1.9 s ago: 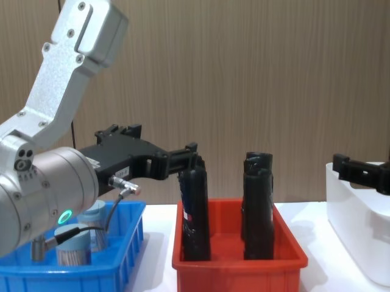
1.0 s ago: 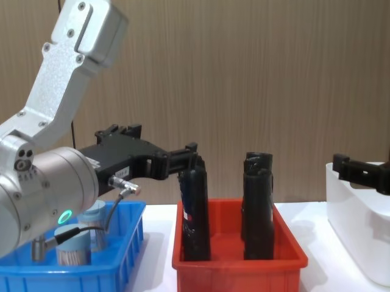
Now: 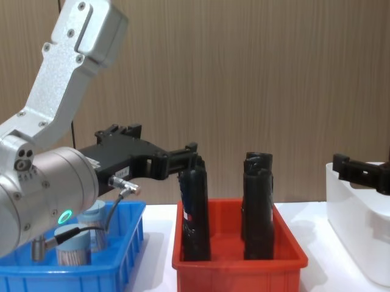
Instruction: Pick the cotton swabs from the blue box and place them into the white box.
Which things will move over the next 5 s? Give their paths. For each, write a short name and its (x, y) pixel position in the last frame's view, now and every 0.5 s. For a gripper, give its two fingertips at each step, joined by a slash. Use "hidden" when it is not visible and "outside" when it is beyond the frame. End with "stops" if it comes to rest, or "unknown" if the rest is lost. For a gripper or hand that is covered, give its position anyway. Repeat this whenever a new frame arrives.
left gripper: (137, 133)/(193, 152) (137, 133)/(193, 152) (126, 131)/(180, 148) (104, 145)/(157, 155) (77, 165)/(132, 167) (62, 181)/(114, 181) (51, 197)/(102, 198) (47, 209)/(97, 210) (46, 215)/(95, 217) (51, 223)/(99, 224) (55, 228)/(101, 230)

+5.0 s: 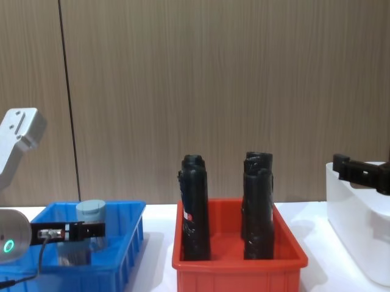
clear jar of sticks with blue lid: (74, 249) (75, 242) (77, 234) (95, 189) (123, 152) (158, 138) (198, 136) (231, 136) (246, 135) (252, 134) (253, 134)
left gripper: (55, 228)/(101, 230) (59, 221)/(99, 223) (63, 214)/(96, 216) (81, 170)/(112, 171) (110, 131)/(139, 132) (147, 114)/(173, 114) (188, 109)/(212, 108) (223, 108)/(245, 106) (239, 107)/(261, 105) (246, 106)/(267, 104) (247, 106)/(269, 104)
right gripper: (337, 162)/(389, 152) (337, 162)/(389, 152) (337, 162)/(389, 152) (337, 162)/(389, 152) (337, 162)/(389, 152) (337, 162)/(389, 152) (337, 162)/(389, 152) (337, 162)/(389, 152) (332, 163)/(386, 154) (319, 166)/(372, 157) (293, 164)/(340, 156)

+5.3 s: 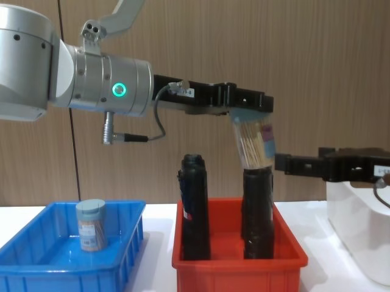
clear jar of sticks with blue lid: (253, 134) (253, 134) (253, 134) (253, 134) (253, 134) (253, 134) (253, 133) (252, 131) (252, 128) (252, 129) (260, 139)
left gripper: (248, 106)/(269, 104) (248, 106)/(269, 104) (248, 106)/(269, 104) (248, 106)/(269, 104) (248, 106)/(269, 104) (248, 106)/(269, 104) (248, 106)/(269, 103) (246, 107)/(270, 104) (241, 109)/(271, 105) (234, 110)/(274, 103) (233, 109)/(274, 103)
right gripper: (278, 162)/(322, 155) (266, 156)/(308, 147) (254, 151)/(295, 142) (244, 149)/(284, 140) (236, 151)/(275, 142) (230, 154)/(269, 145) (232, 152)/(262, 145) (233, 149)/(260, 143) (233, 146)/(260, 141) (233, 147)/(260, 141) (242, 156)/(268, 151)

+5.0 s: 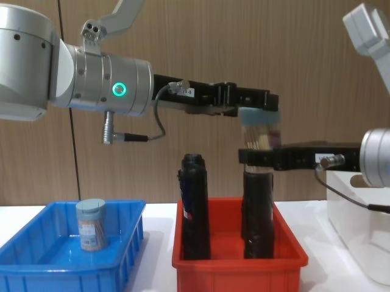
clear jar of sticks with blue lid: (260, 139) (287, 150) (329, 149) (370, 147) hidden hidden hidden hidden hidden hidden hidden
left gripper: (233, 109)/(274, 103) (233, 109)/(274, 103) (233, 109)/(274, 103) (233, 109)/(274, 103) (233, 109)/(274, 103) (233, 109)/(274, 103) (227, 114)/(269, 111) (206, 127)/(251, 131) (181, 135)/(228, 148) (158, 137)/(209, 155) (138, 133)/(194, 153)
right gripper: (242, 156)/(268, 151) (269, 168)/(296, 162) (311, 165)/(338, 160) (353, 163)/(380, 159) (378, 177)/(389, 173) (386, 181)/(389, 175) (386, 181)/(389, 174) (375, 183)/(389, 174) (360, 181)/(389, 172) (347, 175)/(389, 164) (336, 163)/(389, 153)

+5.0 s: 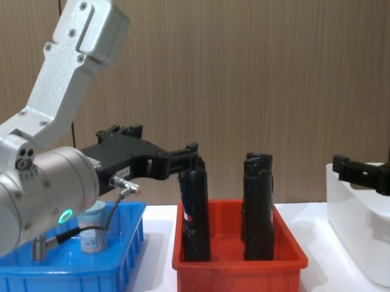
right gripper: (336, 163)/(389, 153) (337, 162)/(389, 152) (335, 166)/(389, 156) (330, 179)/(381, 169) (322, 197)/(367, 186) (314, 197)/(353, 187) (298, 196)/(332, 185) (275, 195)/(307, 183) (261, 193)/(293, 181) (255, 193)/(286, 182) (251, 194)/(280, 184)

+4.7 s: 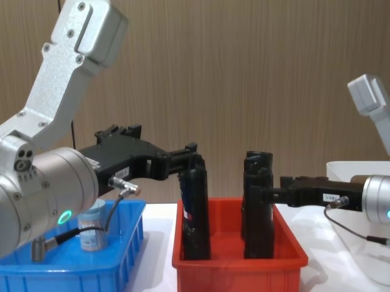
black roll of trash bags: (258, 220) (259, 220) (260, 220) (262, 210) (265, 197) (271, 178) (295, 132) (333, 106) (372, 104) hidden hidden
right gripper: (253, 193)/(283, 182) (250, 195)/(278, 185) (247, 198)/(273, 187) (251, 187)/(276, 178) (255, 174)/(280, 167) (263, 153)/(287, 148) (286, 108)/(310, 106) (325, 82)/(348, 81) (363, 81)/(387, 80) outside outside

